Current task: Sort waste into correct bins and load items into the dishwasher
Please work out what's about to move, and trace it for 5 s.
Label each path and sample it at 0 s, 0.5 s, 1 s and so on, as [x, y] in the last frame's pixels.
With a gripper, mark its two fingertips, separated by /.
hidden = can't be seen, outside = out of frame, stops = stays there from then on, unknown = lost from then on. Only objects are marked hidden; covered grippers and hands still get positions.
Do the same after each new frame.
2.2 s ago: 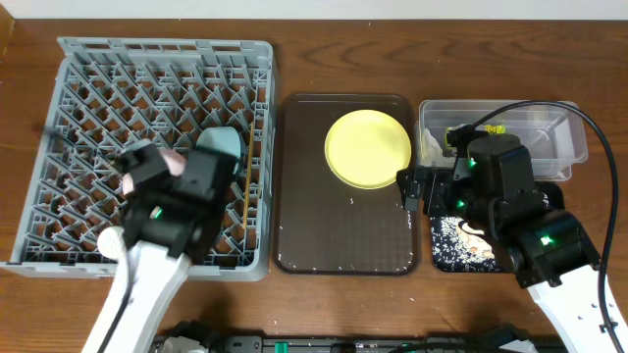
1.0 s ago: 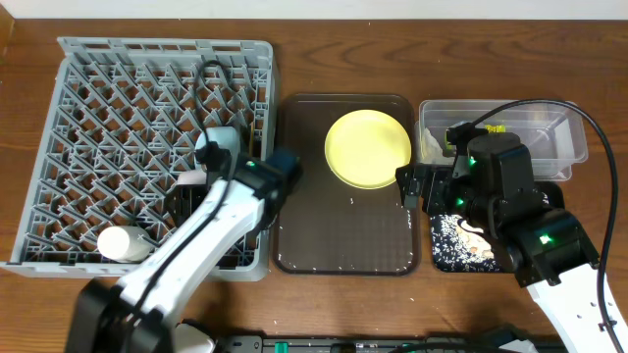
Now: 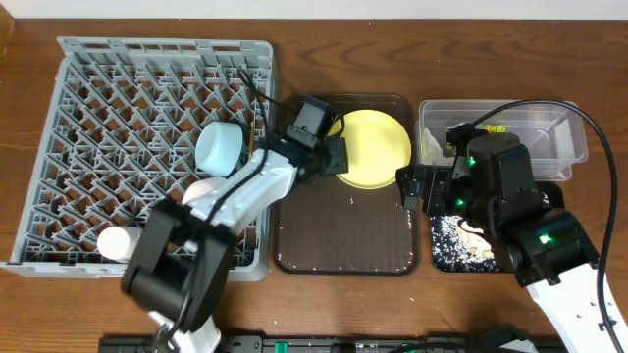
yellow plate: [367, 149] [377, 152] [321, 119] [180, 122] [146, 129] [157, 136] stops
robot's left gripper: [324, 159]/[347, 156] [336, 163]/[338, 163] [284, 131]/[286, 131] [107, 138]/[109, 138] [91, 133]/[93, 133] [127, 127]/[164, 125] [173, 168]/[222, 164] [171, 179]/[224, 178] [151, 189]/[204, 185] [165, 204]/[214, 200] [171, 204]/[217, 200]
robot's right gripper: [399, 173]/[449, 175] [401, 180]/[450, 181] [400, 181]/[450, 182] [400, 179]/[450, 181] [400, 176]/[449, 178] [399, 175]/[449, 176] [399, 151]/[448, 153] [401, 162]/[450, 166] stops

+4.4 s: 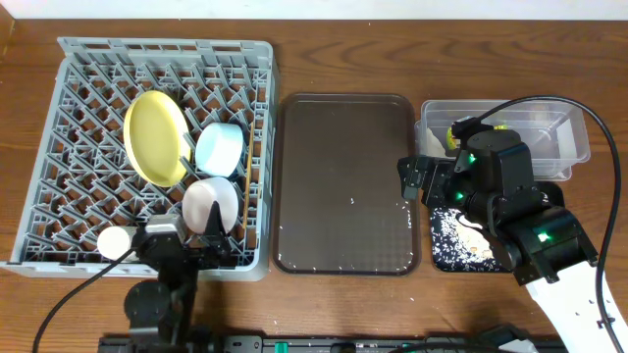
robot's right gripper: [401, 163]/[451, 168] [401, 163]/[451, 168] [402, 165]/[451, 170] [454, 177]/[514, 169] [465, 202]/[522, 199] [457, 202]/[512, 198] stops

